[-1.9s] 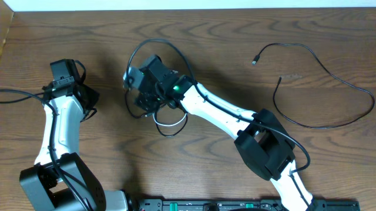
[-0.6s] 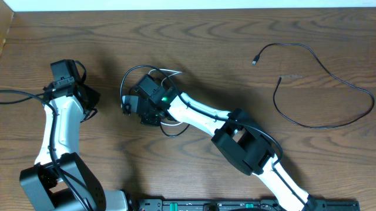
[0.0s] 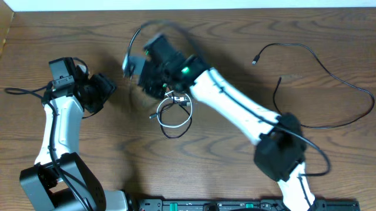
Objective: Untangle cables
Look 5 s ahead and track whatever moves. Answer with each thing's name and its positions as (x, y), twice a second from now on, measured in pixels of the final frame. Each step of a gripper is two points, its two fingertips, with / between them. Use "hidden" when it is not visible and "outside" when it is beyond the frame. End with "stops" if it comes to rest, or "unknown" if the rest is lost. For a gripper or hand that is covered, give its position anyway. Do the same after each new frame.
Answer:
white cable: (174, 107) (173, 105) (173, 103) (173, 103) (174, 100) (174, 97) (175, 94) (178, 87) (195, 92) (218, 103) (232, 110)
black cable: (163, 111) (163, 111) (163, 111) (163, 110) (165, 107) (166, 104) (169, 101) (172, 87) (197, 81) (232, 80) (254, 82)
robot's left gripper: (108, 95)/(118, 83) (114, 98)/(123, 84) (109, 100)/(119, 87) (109, 101)/(119, 87) (109, 101)/(119, 87) (109, 101)/(119, 87) (109, 101)/(119, 88) (123, 84)/(133, 71) (127, 79)/(136, 67) (124, 82)/(134, 70) (133, 84)/(144, 73)
robot's right gripper: (140, 84)/(140, 84) (152, 87)/(154, 80) (161, 116)/(164, 107) (161, 113)/(162, 112) (160, 114)/(165, 113) (170, 109)/(171, 109) (177, 108)/(177, 108) (182, 64)/(182, 64) (188, 30)/(188, 30) outside outside

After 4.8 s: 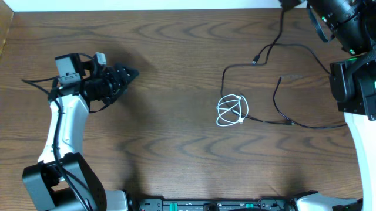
white cable: (233, 110) (232, 110) (231, 110) (230, 110) (230, 110) (230, 110) (227, 87) (229, 70) (232, 68) (232, 68) (219, 71)
black cable: (255, 80) (252, 86) (248, 93) (247, 96) (247, 96) (247, 96) (229, 68) (224, 56) (229, 61) (229, 62) (233, 65)
robot's left gripper: (128, 84)/(139, 72) (150, 88)/(163, 78) (148, 91)/(164, 82) (154, 93)/(171, 85) (150, 94)/(169, 85) (150, 95)/(168, 86) (151, 94)/(169, 86) (169, 85)/(179, 82) (221, 78)/(239, 80) (237, 84)/(252, 87) (235, 88)/(236, 89)
robot's right gripper: outside outside outside (248, 55)/(258, 54) (233, 85)/(245, 83) (240, 91)/(240, 91) (237, 32)/(237, 32) (247, 11)/(247, 11) (254, 12)/(254, 12) stops

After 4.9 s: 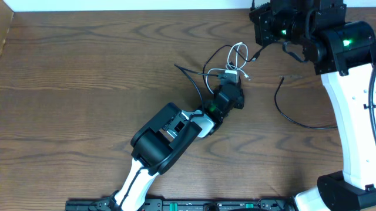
white cable: (230, 67) (174, 87) (125, 102) (125, 104) (161, 98) (165, 97) (166, 93) (169, 91) (176, 94) (179, 95) (179, 94)
black cable: (230, 64) (248, 68) (260, 68) (284, 66) (316, 71) (314, 84) stops
robot's left gripper: (239, 86)/(240, 86) (191, 66)/(192, 66) (95, 67)/(96, 66) (134, 65)/(136, 65) (175, 66)/(176, 66) (181, 68)/(182, 68) (182, 59)/(183, 59) (177, 55)/(178, 55) (186, 78)/(188, 78) (170, 85)/(185, 81) (120, 90)/(139, 77)
robot's right gripper: (251, 15)/(251, 15) (278, 11)/(278, 11) (287, 8)/(287, 8) outside outside (337, 30)/(361, 40) (254, 66)/(269, 63) (212, 93)/(220, 82) (204, 94)/(221, 84) (208, 87)/(228, 82) (197, 60)/(216, 53)

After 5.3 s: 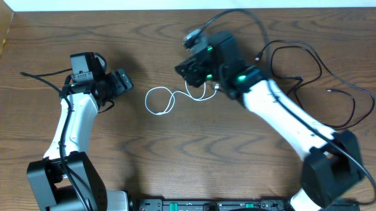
white cable: (179, 94) (179, 94) (179, 94) (179, 94) (179, 94) (179, 94) (187, 78) (203, 40) (261, 70) (275, 80) (276, 80)
robot's right gripper: (175, 69)/(186, 62) (155, 92)/(169, 82) (163, 93)/(173, 92) (167, 94)/(173, 95) (167, 95)/(174, 97) (169, 100)/(174, 101) (166, 88)/(166, 88) (212, 26)/(212, 26) (271, 41)/(280, 42) (267, 44)/(296, 51) (269, 53)/(299, 60)

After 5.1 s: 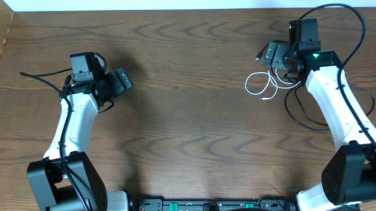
robot's left gripper: (108, 92)/(130, 79) (108, 92)/(130, 79) (108, 92)/(130, 79) (108, 92)/(130, 79) (108, 92)/(130, 79) (108, 92)/(130, 79) (111, 93)/(134, 81) (117, 106)/(141, 98) (111, 124)/(137, 117) (102, 123)/(129, 116) (104, 124)/(131, 117)

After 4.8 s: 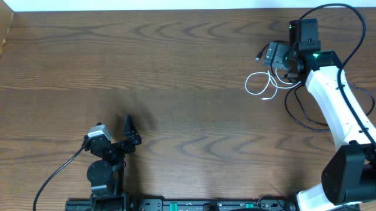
robot's right gripper: (270, 53)/(299, 60) (270, 53)/(299, 60) (272, 58)/(302, 65) (325, 85)/(366, 98) (312, 103)/(346, 114) (297, 107)/(333, 108) (286, 116)/(319, 117) stops

